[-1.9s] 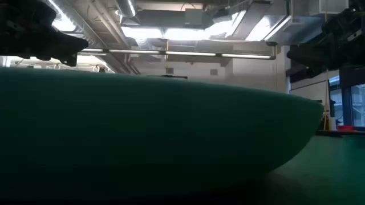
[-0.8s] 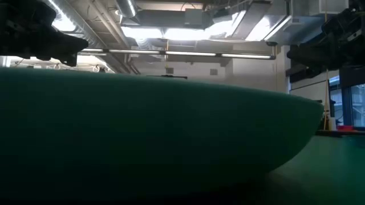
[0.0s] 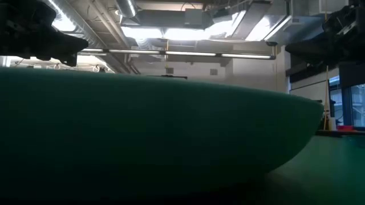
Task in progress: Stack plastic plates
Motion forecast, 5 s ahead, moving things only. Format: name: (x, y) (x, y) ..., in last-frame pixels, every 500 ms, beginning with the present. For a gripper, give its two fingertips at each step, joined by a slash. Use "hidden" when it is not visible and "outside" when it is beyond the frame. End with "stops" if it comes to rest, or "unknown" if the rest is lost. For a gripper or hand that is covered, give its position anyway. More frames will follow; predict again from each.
large teal plate: (143, 131) (143, 131) (143, 131) (143, 131) (143, 131) (143, 131) (143, 131) (143, 131) (144, 129) (149, 116) (170, 108)
robot's left gripper: (86, 44)/(86, 44) (88, 42)/(87, 41) (85, 5)/(84, 5) (102, 17)/(101, 16) (119, 21)/(118, 20) (125, 26)/(125, 25) (122, 23)/(122, 23) (128, 30)/(127, 29) stops
robot's right gripper: (287, 48)/(287, 48) (286, 43)/(286, 43) (267, 50)/(267, 50) (243, 45)/(243, 45) (214, 39)/(214, 39) (206, 88)/(204, 95) (218, 99)/(214, 107) (223, 102)/(221, 109) (229, 109)/(229, 116) (229, 138)/(227, 142) (214, 133)/(214, 133)

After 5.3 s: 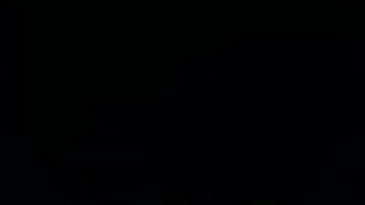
large teal plate: (182, 102) (167, 85) (173, 78) (171, 91) (168, 104) (166, 115) (166, 117) (166, 120) stops
robot's right gripper: (200, 110)/(200, 110) (185, 57)/(185, 57) (194, 62)/(194, 62) (193, 83)/(194, 83) (194, 105)/(194, 105) (193, 106)/(197, 107) (199, 91)/(203, 92) (223, 114)/(225, 113) (221, 119)/(225, 120) (220, 133)/(222, 133) (216, 124)/(217, 124)

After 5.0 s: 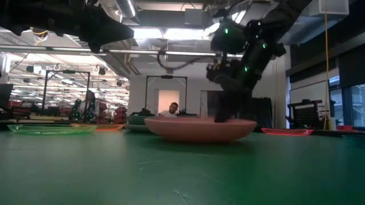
opaque pale pink plate: (200, 129) (178, 94) (172, 97) (171, 110) (168, 117) (166, 118) hidden hidden hidden hidden hidden
translucent hot pink plate: (287, 132) (287, 132) (287, 132) (287, 132) (287, 132) (287, 132) (287, 132) (287, 132) (287, 132) (288, 132) (263, 120)
robot's right gripper: (216, 124)/(217, 124) (196, 86)/(196, 86) (190, 86)/(191, 86) (188, 105)/(188, 106) (197, 90)/(201, 91) (251, 87)/(253, 86) (270, 117)/(272, 114) (271, 125)/(273, 123) (269, 126)/(272, 124) (276, 131)/(278, 129) (272, 128)/(272, 128)

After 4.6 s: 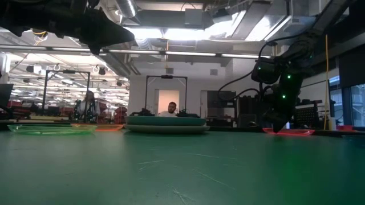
translucent hot pink plate: (289, 132) (257, 117) (225, 102) (186, 93) (171, 104) hidden hidden hidden hidden hidden hidden
translucent blue plate: (356, 141) (356, 141) (356, 141) (356, 141) (356, 141) (356, 141) (356, 141) (356, 141) (356, 141) (355, 141) (343, 138)
robot's right gripper: (276, 131)/(277, 130) (267, 123)/(267, 123) (225, 93)/(225, 93) (187, 76)/(187, 76) (170, 98)/(170, 98) (170, 109)/(172, 107) (203, 75)/(202, 75) (326, 87)/(314, 91) outside outside outside

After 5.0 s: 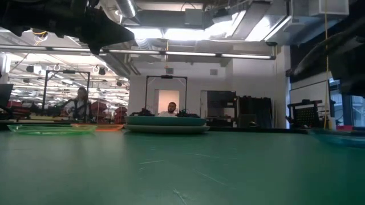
translucent blue plate: (343, 138) (290, 112) (225, 89) (186, 84) (175, 100) (176, 108) hidden hidden hidden hidden hidden
robot's right gripper: outside (320, 105)/(319, 105) (238, 86)/(238, 86) (191, 74)/(191, 74) (178, 95)/(178, 95) (178, 106)/(178, 106) (177, 104)/(179, 101) (213, 64)/(211, 65) outside/(345, 85) outside outside

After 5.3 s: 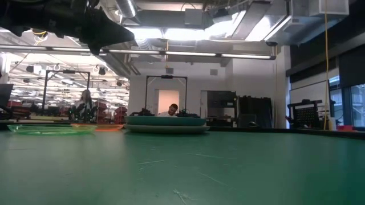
translucent orange plate: hidden (351, 146) (336, 144) (336, 144) (336, 144) (336, 144) (325, 139) (307, 132) (288, 124) (219, 99) (185, 99)
robot's right gripper: outside (334, 138)/(334, 138) (279, 124)/(279, 124) (311, 76)/(311, 76) outside outside outside outside (322, 117)/(321, 117) (233, 97)/(233, 97) (186, 90)/(186, 90)

